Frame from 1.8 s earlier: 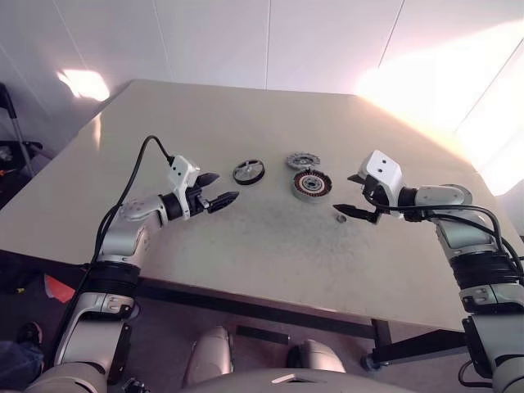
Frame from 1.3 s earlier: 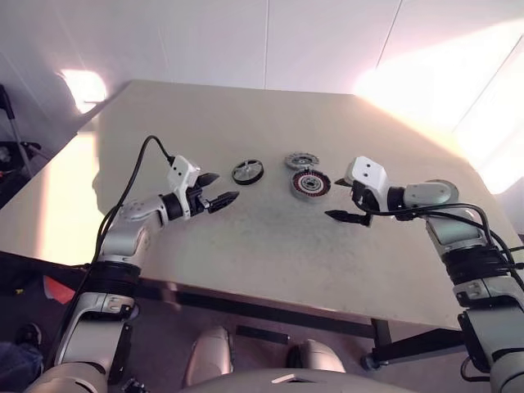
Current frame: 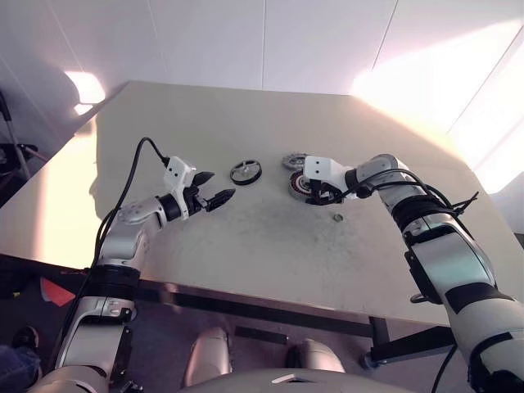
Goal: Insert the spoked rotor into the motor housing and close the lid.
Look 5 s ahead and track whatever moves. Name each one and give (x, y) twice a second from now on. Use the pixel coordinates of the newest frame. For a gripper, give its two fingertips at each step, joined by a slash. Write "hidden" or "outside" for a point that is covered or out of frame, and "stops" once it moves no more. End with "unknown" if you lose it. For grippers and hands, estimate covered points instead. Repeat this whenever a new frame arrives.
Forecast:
motor housing with copper coils: (308, 187) (301, 187) (291, 210) (285, 217) (283, 218) stops
round grey lid: (299, 161) (288, 164) (271, 186) (262, 192) (260, 192) stops
small metal ring: (337, 218) (336, 216) hidden hidden hidden (337, 219) (336, 218) (334, 218) (323, 218) (287, 217) (280, 217)
right gripper: (300, 183)/(305, 201) (298, 187)/(299, 204) (290, 210)/(292, 229) (293, 214)/(295, 240) (317, 211)/(314, 235) (345, 208)/(336, 228) (343, 208)/(334, 226) (335, 212)/(329, 224) (322, 215)/(319, 220) (285, 214)/(282, 220) (280, 209)/(275, 222)

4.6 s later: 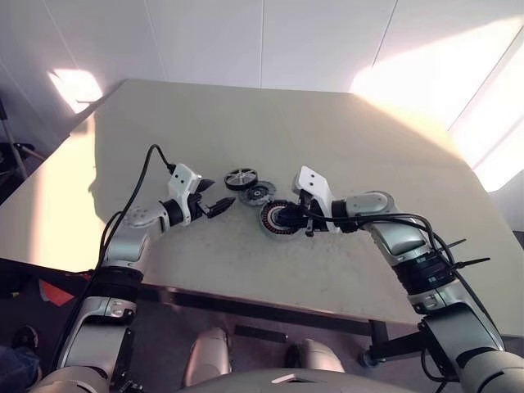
left gripper: (215, 182)/(236, 198) (214, 184)/(235, 200) (213, 185)/(233, 201) (212, 186)/(232, 202) (211, 187)/(232, 203) (210, 188)/(232, 203) (211, 188)/(232, 203) (212, 188)/(232, 204) (210, 188)/(232, 199) (221, 186)/(237, 186) (234, 181)/(242, 174)
right gripper: (278, 214)/(274, 219) (280, 208)/(275, 222) (279, 205)/(276, 216) (278, 208)/(276, 212) (278, 206)/(276, 209) (279, 203)/(278, 206) (282, 209)/(280, 212) (279, 213)/(277, 216) (281, 201)/(280, 204) (283, 186)/(282, 189) (285, 183)/(284, 186)

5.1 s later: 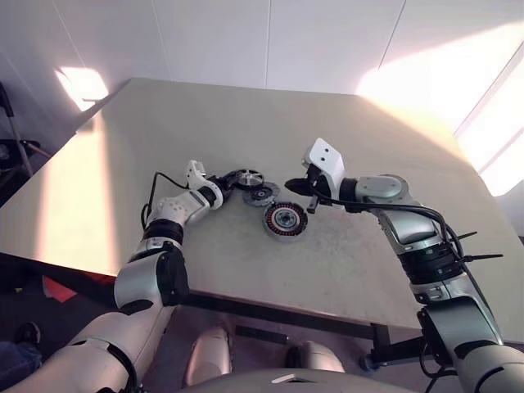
spoked rotor: (247, 179) (228, 164) (278, 180) (287, 213) (289, 219) (289, 219) (290, 219) (290, 219) (288, 218) (288, 213) (289, 211)
left gripper: (237, 180)/(243, 172) (215, 168)/(219, 159) (263, 179)/(269, 171) (273, 210)/(279, 201) (272, 209)/(278, 200) (260, 196)/(265, 186) (249, 187)/(253, 177) (248, 189)/(252, 180) (246, 190)/(250, 181) stops
right gripper: (285, 183)/(284, 185) (314, 170)/(313, 173) (351, 172)/(350, 175) (357, 178)/(356, 180) (355, 175)/(354, 178) (337, 182)/(335, 186) (306, 201)/(302, 210) (297, 208)/(292, 220) (294, 210)/(290, 220) (292, 207)/(288, 214) (292, 200)/(288, 209)

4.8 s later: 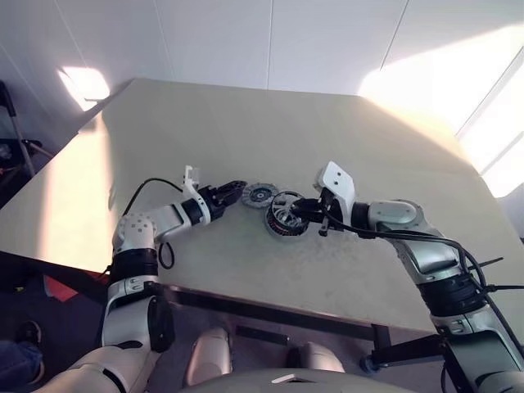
motor housing with copper coils: (287, 221) (287, 221) (287, 221) (287, 221) (288, 222) (286, 221) (283, 220) (286, 215) (290, 210) (282, 211) (275, 213)
round grey lid: (260, 195) (260, 195) (259, 195) (259, 195) (260, 195) (258, 195) (255, 195) (282, 187) (320, 178) (317, 191) (313, 205)
spoked rotor: (290, 210) (288, 213) (286, 216) (285, 218) (287, 218) (285, 218) (283, 217) (286, 212) (289, 208) (282, 209) (275, 209)
left gripper: (243, 191)/(247, 183) (242, 192)/(247, 184) (242, 193)/(246, 185) (239, 195)/(243, 188) (238, 196)/(243, 190) (238, 198)/(243, 192) (237, 198)/(242, 192) (238, 198)/(242, 193) (237, 199)/(242, 193) (237, 201)/(241, 195) (237, 203)/(241, 198)
right gripper: (292, 203)/(289, 210) (292, 195)/(287, 206) (291, 187)/(285, 202) (290, 200)/(283, 215) (300, 188)/(294, 205) (302, 191)/(308, 213) (293, 206)/(307, 228) (298, 202)/(306, 226) (308, 196)/(308, 224) (286, 200)/(284, 221) (264, 203)/(261, 217)

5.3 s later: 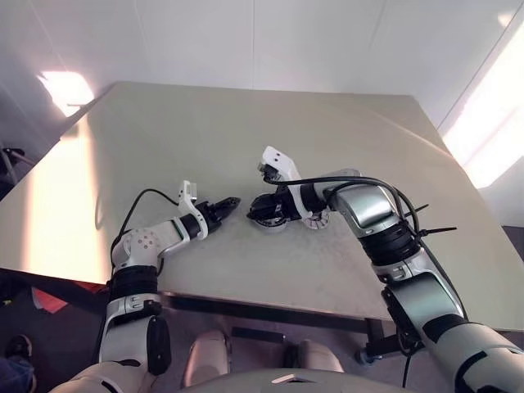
round grey lid: (311, 213) (314, 213) (314, 213) (314, 213) (314, 213) (312, 210) (310, 197) (306, 194) (317, 209) (320, 210) (315, 208)
left gripper: (237, 204)/(241, 199) (243, 205)/(246, 200) (251, 210)/(257, 204) (250, 209)/(256, 204) (249, 209)/(254, 203) (247, 209)/(252, 204) (246, 207)/(251, 202) (241, 201)/(245, 196) (235, 195)/(238, 191) stops
right gripper: (251, 205)/(246, 215) (321, 219)/(323, 225) (329, 225)/(331, 230) (318, 215)/(324, 223) (311, 213)/(325, 228) (309, 205)/(323, 226) (304, 172)/(318, 197) (281, 148)/(297, 168) (294, 160)/(310, 178) (323, 201)/(338, 219) (313, 203)/(325, 223)

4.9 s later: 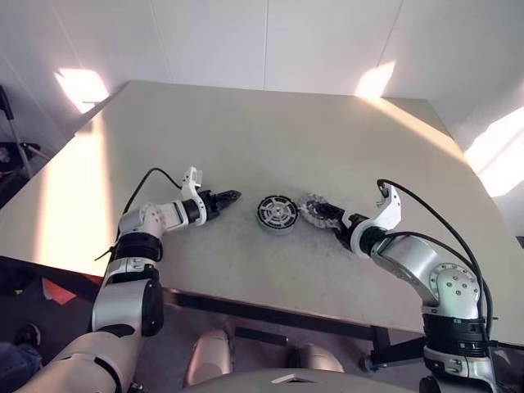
round grey lid: (317, 210) (307, 200) (300, 195) (296, 182) (269, 197) (263, 201) (263, 202) (264, 203) (269, 205) (268, 210) (277, 214)
right gripper: (315, 207)/(328, 226) (303, 188)/(314, 210) (293, 180)/(306, 205) (275, 169)/(290, 194) (267, 148)/(268, 154) (279, 158)/(255, 169) (268, 180)/(247, 200) (266, 186)/(248, 205) (271, 189)/(257, 206) (269, 194)/(255, 210) (278, 198)/(269, 219)

